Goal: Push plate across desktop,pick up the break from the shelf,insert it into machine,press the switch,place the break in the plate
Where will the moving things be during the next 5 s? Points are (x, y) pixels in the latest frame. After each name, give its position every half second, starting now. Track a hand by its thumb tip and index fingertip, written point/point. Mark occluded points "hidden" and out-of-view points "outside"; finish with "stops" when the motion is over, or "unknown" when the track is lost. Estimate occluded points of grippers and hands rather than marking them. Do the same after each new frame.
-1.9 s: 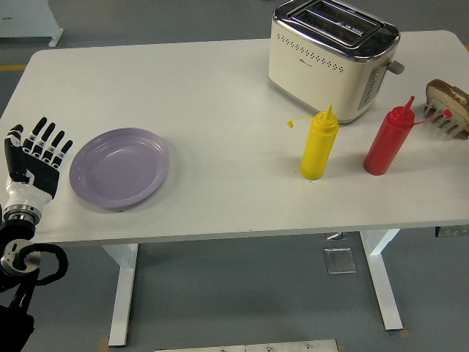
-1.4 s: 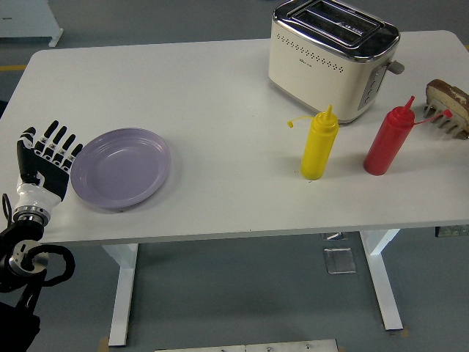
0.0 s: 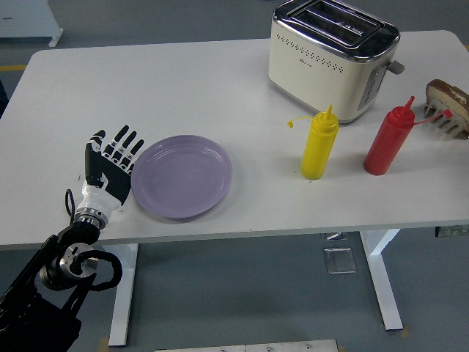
purple plate: (182, 177) (219, 183) (231, 184) stops
slice of bread: (450, 108) (450, 108) (450, 108) (450, 108) (450, 108) (450, 108) (450, 108) (450, 108) (450, 106) (450, 88) (453, 34)
left robot hand: (102, 132)/(127, 127) (139, 128)/(164, 123) (149, 123)/(174, 118) (79, 100)/(107, 90) (50, 91)/(79, 78) (47, 90)/(76, 78) (49, 91)/(79, 79) (54, 91)/(83, 79) (55, 91)/(84, 79) (55, 90)/(84, 78) (50, 90)/(80, 78)
right robot hand: outside outside outside outside outside (450, 85)/(466, 63) (439, 95)/(455, 68) (435, 99)/(451, 74) (441, 96)/(453, 78) (457, 73)/(465, 55) (468, 45)/(468, 26)

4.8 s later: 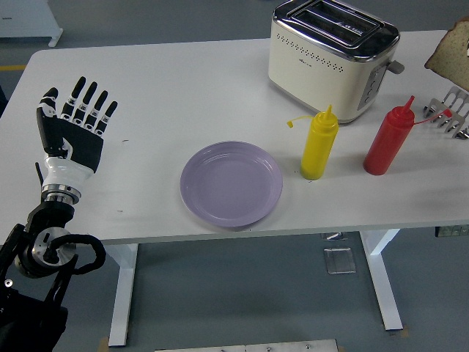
slice of bread: (454, 56) (450, 2) hidden (338, 4) (343, 10) (341, 15) (328, 20) (329, 23) stops
left robot hand: (54, 90)/(84, 78) (45, 91)/(74, 78) (32, 95)/(61, 81) (33, 95)/(62, 83) (36, 95)/(66, 83) (38, 95)/(67, 83) (39, 97)/(68, 85) stops
right robot hand: (468, 45)/(468, 26) outside outside outside outside (350, 1)/(348, 0) (335, 3)/(333, 0) outside (448, 29)/(432, 21) (436, 52)/(420, 46) (418, 67)/(403, 62)

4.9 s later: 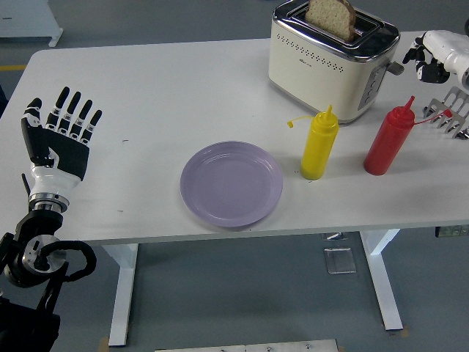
slice of bread: (330, 24) (330, 24) (328, 29) (327, 34) (326, 37) (327, 33) (329, 27) stops
gray toaster lever: (396, 68) (396, 68) (393, 76) (389, 83) (387, 87) (390, 82) (393, 73) stops
right robot hand: (419, 67)/(404, 62) (413, 67)/(399, 63) (407, 77)/(393, 73) (402, 87)/(387, 82) (399, 92)/(385, 88) (402, 83)/(387, 80) (419, 56)/(405, 49) (432, 22)/(421, 7) outside outside outside

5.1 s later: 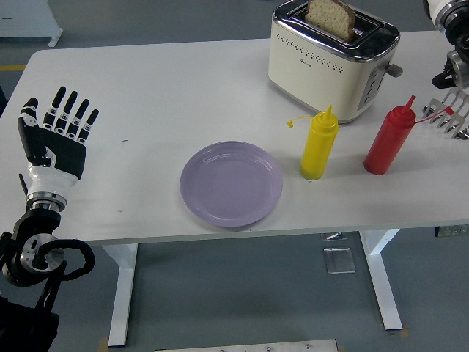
slice of bread: (330, 24) (330, 24) (330, 24) (328, 26) (328, 26) (328, 26) (328, 25) (334, 11) hidden (302, 2) (240, 79)
right robot hand: outside (338, 8)/(336, 0) (320, 18)/(320, 0) (315, 15)/(317, 0) (316, 20)/(321, 2) (325, 14)/(325, 4) (326, 12)/(325, 2) outside outside outside (233, 46)/(225, 31)

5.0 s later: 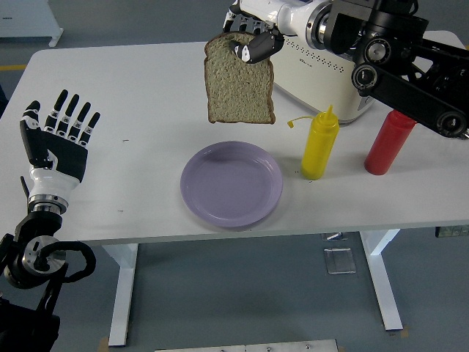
slice of bread: (240, 79) (223, 155) (225, 172) (228, 172) (233, 175) (233, 185) stops
right robot hand: (233, 46)/(225, 31) (213, 123)/(205, 114) (217, 141)/(209, 132) (221, 142)/(214, 133) (228, 146)/(221, 136) (223, 146)/(210, 120) (205, 101)/(194, 66) (203, 21)/(210, 0) outside outside outside

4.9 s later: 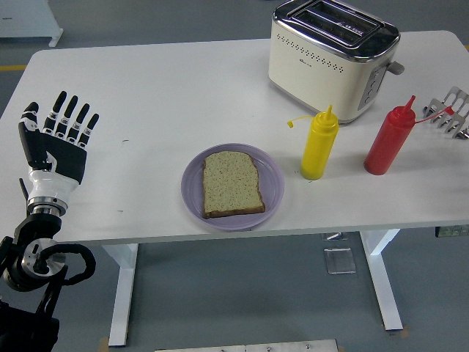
left robot hand: (34, 104)/(64, 92) (36, 107)/(65, 96) (35, 108)/(65, 96) (35, 108)/(64, 96) (34, 107)/(63, 95) (31, 105)/(61, 93) (20, 106)/(50, 93) (5, 110)/(29, 95) (0, 113)/(20, 96) (0, 112)/(23, 96) (0, 111)/(25, 95)

